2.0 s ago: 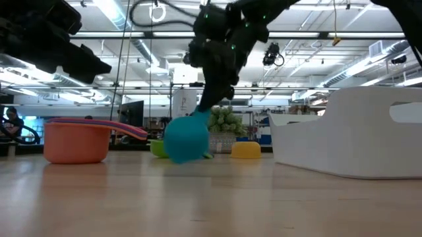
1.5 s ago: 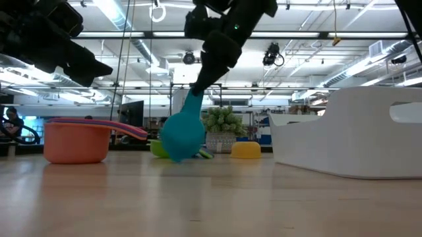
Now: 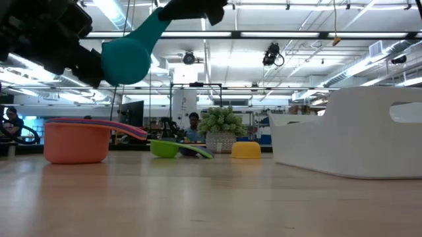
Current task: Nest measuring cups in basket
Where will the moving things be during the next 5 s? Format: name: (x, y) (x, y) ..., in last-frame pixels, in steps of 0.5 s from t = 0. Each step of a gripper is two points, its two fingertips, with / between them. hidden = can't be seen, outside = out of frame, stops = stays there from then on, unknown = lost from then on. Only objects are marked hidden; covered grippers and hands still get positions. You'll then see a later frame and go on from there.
teal measuring cup: (131, 53) (128, 54) (120, 60) (108, 71) (96, 81) (85, 104) (81, 122) (80, 128) (80, 129) (86, 129) (101, 129)
orange measuring cup with nested cups: (83, 139) (83, 139) (83, 139) (83, 139) (83, 139) (78, 139) (77, 140) (77, 140) (76, 140) (83, 140) (98, 140)
robot's left gripper: (119, 72)/(101, 59) (119, 66)/(107, 58) (114, 62)/(107, 58) (110, 73)/(109, 73) (72, 83)/(71, 82) (52, 115)/(51, 114) (66, 120)/(48, 119) (90, 105)/(73, 104) (95, 114)/(83, 111) (97, 132)/(83, 130) (139, 140)/(128, 140)
robot's right gripper: (160, 17)/(160, 17) (158, 21)/(158, 21) (158, 21)/(159, 20) (160, 30)/(162, 28) (183, 41)/(184, 37) (189, 45)/(190, 42) (190, 47)/(190, 44) (202, 63)/(201, 60) (226, 74)/(224, 70) (227, 64)/(225, 62) (228, 67)/(226, 65)

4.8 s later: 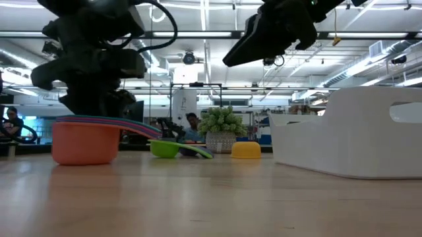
teal measuring cup: (96, 129) (109, 129) (122, 129) stops
orange measuring cup with nested cups: (93, 140) (105, 141) (118, 141) stops
robot's left gripper: (121, 142)/(108, 141) (145, 129)/(135, 127) (161, 100)/(157, 100) (170, 116)/(170, 116) (167, 117)/(163, 118) (165, 102)/(161, 101) (156, 101)/(151, 101) (149, 104)/(144, 103) stops
robot's right gripper: (227, 65)/(224, 63) (232, 73)/(230, 71) (237, 91)/(236, 90) (236, 92)/(235, 89) (243, 99)/(245, 97) (240, 105)/(241, 105) (239, 123)/(242, 122) (249, 128)/(255, 134) (250, 146)/(256, 153) (253, 151)/(256, 154) (252, 148)/(253, 148)

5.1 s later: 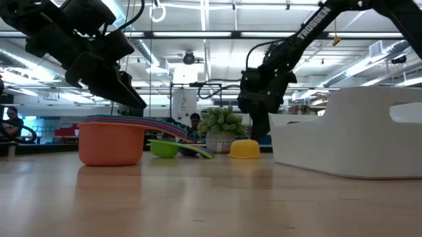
yellow measuring cup: (245, 149) (227, 131) (209, 114) (191, 97) (179, 81) (167, 65) (161, 58) (158, 63) (154, 72) (129, 73) (122, 86)
robot's left gripper: (146, 107)/(142, 106) (148, 103)/(144, 101) (149, 103)/(145, 98) (153, 94)/(148, 87) (155, 84)/(149, 73) (157, 64)/(148, 49) (154, 57)/(150, 52) (153, 56)/(152, 55) (150, 65)/(149, 64) (120, 70)/(119, 69) (107, 90)/(105, 89)
robot's right gripper: (251, 143)/(251, 143) (232, 112)/(232, 112) (222, 96)/(222, 96) (207, 67)/(207, 67) (195, 46)/(195, 46) (187, 30)/(187, 30) (187, 28)/(187, 28) (187, 30)/(187, 31) (195, 43)/(197, 45) (226, 77)/(229, 75) (247, 65)/(250, 63)

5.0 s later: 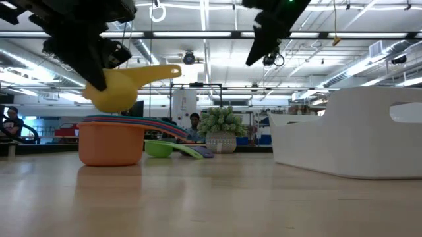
yellow measuring cup: (122, 86) (124, 103) (123, 118) (121, 124) stops
robot's left gripper: (107, 90)/(105, 89) (107, 117)/(105, 117) (116, 110)/(100, 108) (156, 99)/(150, 97) (164, 121)/(164, 118) (170, 127)/(167, 121) (180, 112)/(174, 108) (174, 98)/(168, 93) (165, 106)/(160, 103) (163, 107)/(161, 105) (159, 124)/(155, 125)
robot's right gripper: (247, 65)/(250, 63) (253, 58)/(256, 58) (250, 61)/(253, 62) (244, 50)/(246, 56) (252, 58)/(250, 66) (222, 63)/(217, 70) (202, 88)/(202, 90) (211, 100)/(211, 99) (218, 85)/(218, 86) (244, 74)/(244, 78) (247, 83)/(247, 86)

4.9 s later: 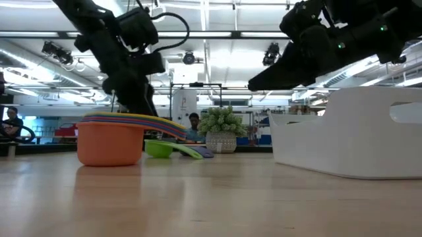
green measuring cup: (166, 149) (166, 149) (166, 149) (166, 149) (167, 149) (168, 149) (167, 132) (151, 105) (127, 94) (126, 95) (125, 98)
robot's left gripper: (160, 123)/(157, 123) (163, 118)/(161, 117) (167, 130)/(164, 131) (165, 136)/(161, 139) (160, 145)/(155, 149) (159, 150)/(158, 151) (160, 137)/(160, 137) (148, 102)/(148, 102) (115, 93)/(115, 93) stops

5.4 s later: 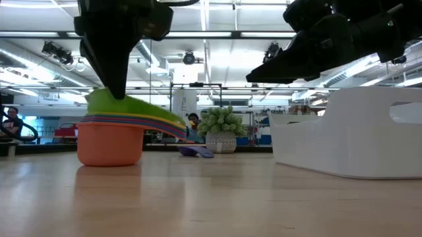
green measuring cup: (123, 107) (123, 119) stops
robot's left gripper: (119, 101)/(121, 99) (128, 102)/(128, 101) (157, 109)/(157, 110) (166, 134)/(164, 134) (181, 133)/(178, 132) (186, 131)/(183, 130) (176, 127)/(172, 127) (182, 125)/(178, 128) (184, 128)/(181, 130) (187, 135)/(184, 138) (189, 143)/(183, 149)
robot's right gripper: (251, 75)/(246, 79) (251, 73)/(246, 78) (254, 67)/(247, 75) (261, 61)/(252, 70) (261, 62)/(252, 71) (253, 68)/(244, 76) (214, 80)/(209, 85) (229, 85)/(226, 85) (249, 97)/(247, 95) (253, 96)/(250, 95) (252, 93)/(249, 93)

